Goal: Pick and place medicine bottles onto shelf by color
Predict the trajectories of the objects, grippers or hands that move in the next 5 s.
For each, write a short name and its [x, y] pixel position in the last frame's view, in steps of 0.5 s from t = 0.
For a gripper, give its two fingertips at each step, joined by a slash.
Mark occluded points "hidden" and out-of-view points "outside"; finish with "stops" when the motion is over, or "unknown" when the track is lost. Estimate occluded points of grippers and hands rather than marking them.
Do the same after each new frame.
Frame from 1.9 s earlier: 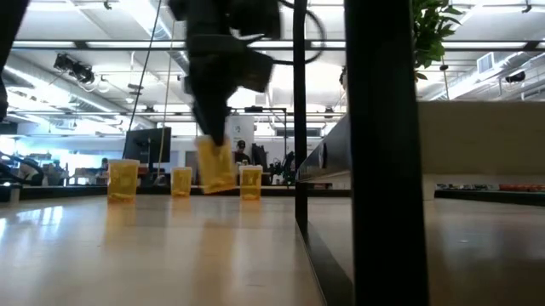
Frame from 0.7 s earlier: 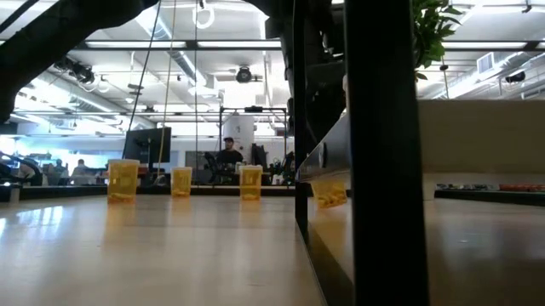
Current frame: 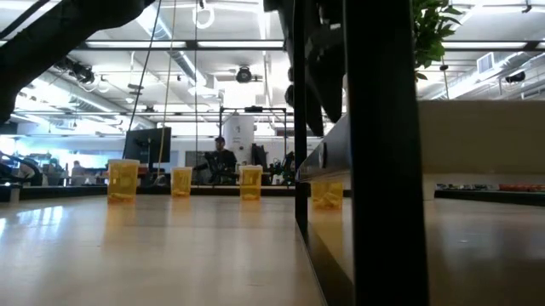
amber pill bottle with white cap: [327, 183] [327, 183] [327, 183] [327, 183] [327, 183] [327, 183] [327, 183] [327, 183] [339, 179] [384, 125] [450, 63]
robot's left gripper: [319, 136]/[336, 123] [287, 121]/[295, 110] [210, 106]/[216, 91] [159, 106]/[160, 89] [165, 95]/[171, 76] [172, 90]/[181, 69] stops
robot's right gripper: outside outside outside/[393, 10] [327, 84]/[332, 103] [326, 143]/[330, 150] [320, 161]/[327, 165] [333, 174]/[339, 176] [323, 171]/[330, 174] [330, 171]/[336, 174] [368, 103]/[373, 113] [445, 49]/[443, 68]

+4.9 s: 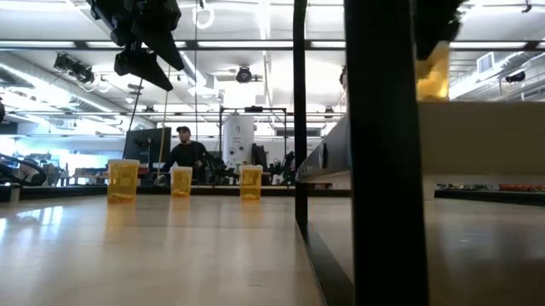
amber pill bottle with white cap: [427, 71] [542, 31] hidden hidden hidden hidden hidden hidden hidden hidden hidden
robot's left gripper: [172, 90]/[183, 71] [173, 90]/[184, 70] [173, 90]/[184, 70] [173, 90]/[184, 70] [173, 90]/[184, 70] [173, 90]/[184, 70] [173, 90]/[184, 70] [173, 90]/[183, 70] [152, 102]/[160, 88] [120, 116]/[129, 106] [118, 116]/[129, 106]
robot's right gripper: [426, 61]/[426, 77] outside outside outside outside outside outside outside [412, 0]/[414, 29] [290, 72]/[305, 86] [246, 119]/[260, 125]

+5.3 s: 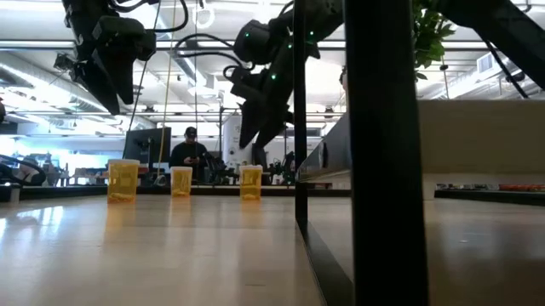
amber pill bottle with white cap: [250, 183] [250, 183] [251, 182] [254, 181] [258, 182] [260, 183] [260, 183] [260, 183] [267, 175] [277, 166] [368, 112]
robot's right gripper: [245, 145]/[259, 148] [245, 160]/[259, 160] [245, 159]/[259, 159] [244, 164]/[259, 164] [245, 164]/[261, 164] [250, 168]/[266, 168] [253, 170]/[271, 170] [254, 169]/[270, 169] [256, 170]/[270, 170] [272, 150]/[285, 153] [328, 37]/[340, 50]

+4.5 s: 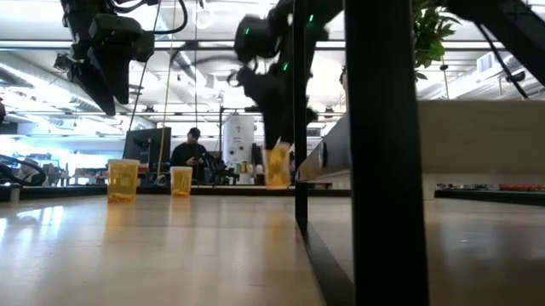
amber pill bottle with white cap: [277, 166] [368, 112] [460, 57] [506, 54] [523, 84] [540, 114] [542, 114] [541, 111] [541, 111] [541, 111] [530, 113]
robot's left gripper: [112, 116]/[125, 105] [112, 115]/[123, 104] [120, 113]/[131, 100] [132, 109]/[142, 92] stops
robot's right gripper: [272, 150]/[285, 153] [328, 37]/[340, 50] outside/[442, 19] outside outside outside outside outside [521, 43]/[542, 67] outside outside

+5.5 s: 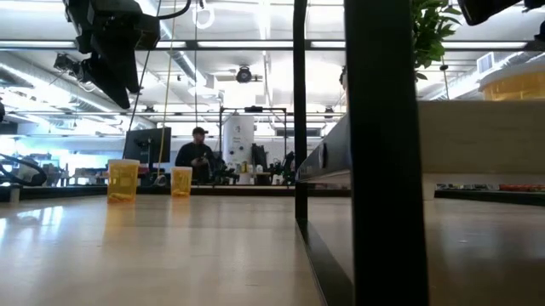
amber pill bottle with white cap: [123, 181] [123, 181] [123, 181] [123, 181] [123, 181] [123, 181] [128, 180] [157, 174] [217, 166] [278, 158] [315, 160]
robot's left gripper: [127, 109]/[137, 94] [117, 112]/[124, 100] [98, 117]/[103, 115] [95, 160]/[99, 157] [116, 158]/[122, 154] [122, 177]/[130, 178] [127, 178]/[134, 177] [154, 169]/[163, 163] [210, 152]/[219, 144] [287, 145]/[297, 138] [319, 163]/[329, 159]
robot's right gripper: outside outside outside outside outside/[341, 0] outside/[339, 5] outside/[340, 6] outside/[357, 8] outside outside outside

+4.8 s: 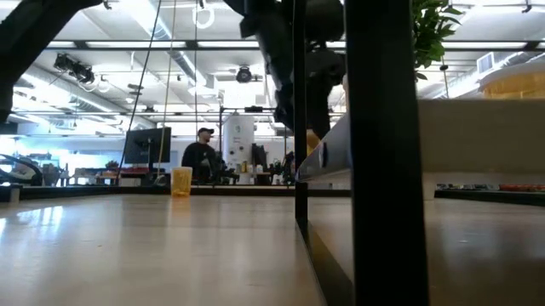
amber pill bottle with white cap: [314, 154] [317, 170] [319, 183] [319, 183] [319, 183] [319, 183] [319, 183] [319, 183] [319, 183] [324, 180] [335, 174]
robot's left gripper: [317, 151]/[328, 144] [319, 168]/[330, 163] [312, 163]/[326, 156] [302, 126]/[317, 110] [236, 126]/[243, 112] [164, 123]/[177, 105] [154, 118]/[165, 99] stops
robot's right gripper: outside outside outside outside outside/[400, 18] [326, 85]/[330, 99] [315, 133]/[318, 143] [311, 165]/[317, 167] [314, 168]/[320, 169] [314, 168]/[320, 169] [319, 169]/[325, 169]

